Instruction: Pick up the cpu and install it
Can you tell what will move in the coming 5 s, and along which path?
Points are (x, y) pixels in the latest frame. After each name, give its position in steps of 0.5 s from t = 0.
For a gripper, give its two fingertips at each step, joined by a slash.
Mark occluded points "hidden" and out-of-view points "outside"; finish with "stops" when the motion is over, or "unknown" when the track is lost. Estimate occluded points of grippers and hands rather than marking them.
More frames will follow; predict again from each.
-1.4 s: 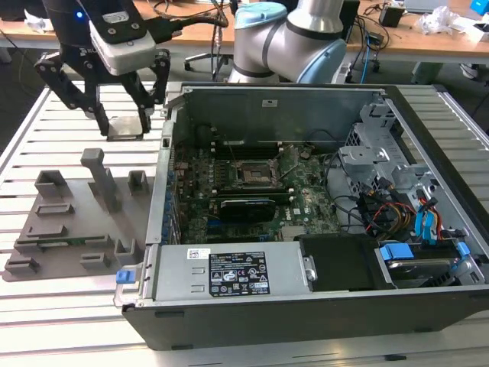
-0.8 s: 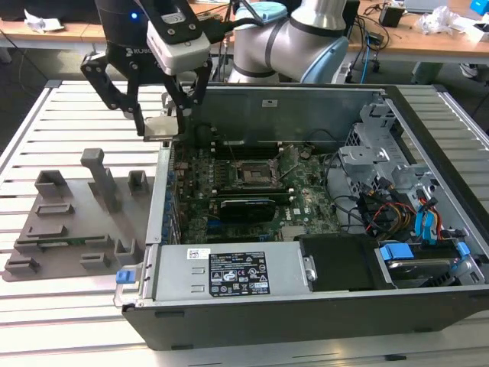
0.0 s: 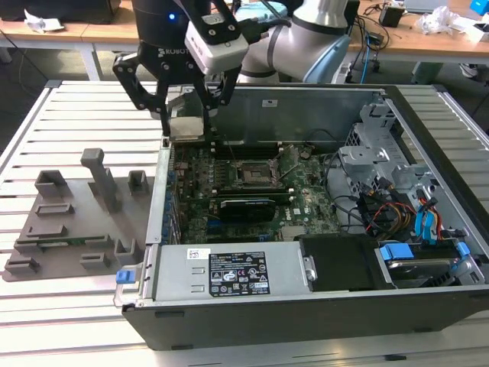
silver square CPU: (186, 127) (200, 127) (214, 128) (227, 128) (239, 128) (254, 128) (267, 128) (279, 128) (291, 128) (297, 131) (300, 134)
gripper: (204, 133)/(170, 136) (220, 133)/(187, 136) (232, 133)/(199, 136) (244, 133)/(211, 135) (260, 133)/(228, 135) (272, 133)/(240, 135) (283, 133)/(251, 135) (295, 133)/(263, 135) (308, 133)/(277, 135) (314, 136)/(283, 138) (312, 138)/(282, 141)

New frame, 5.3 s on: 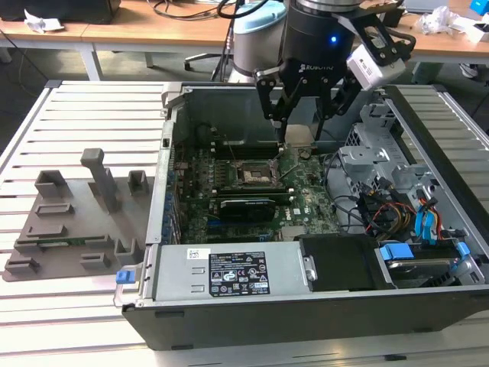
silver square CPU: (299, 135) (297, 135) (295, 136) (293, 141) (291, 145) (289, 149) (287, 149) (284, 150) (282, 150) (279, 150) (274, 150)
gripper: (311, 139)/(281, 141) (308, 138)/(279, 140) (307, 140)/(278, 142) (304, 145)/(277, 147) (302, 151)/(275, 153) (300, 155)/(274, 157) (298, 159)/(273, 161) (296, 159)/(271, 161) (293, 156)/(269, 158) stops

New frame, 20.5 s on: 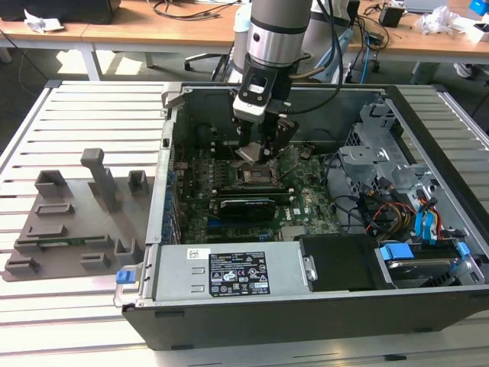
gripper: (261, 163)/(245, 149) (260, 163)/(245, 149) (259, 163)/(245, 149) (258, 163)/(245, 148) (257, 163)/(245, 148) (257, 163)/(245, 147) (256, 163)/(245, 147) (255, 163)/(246, 147) (252, 162)/(247, 146) stops

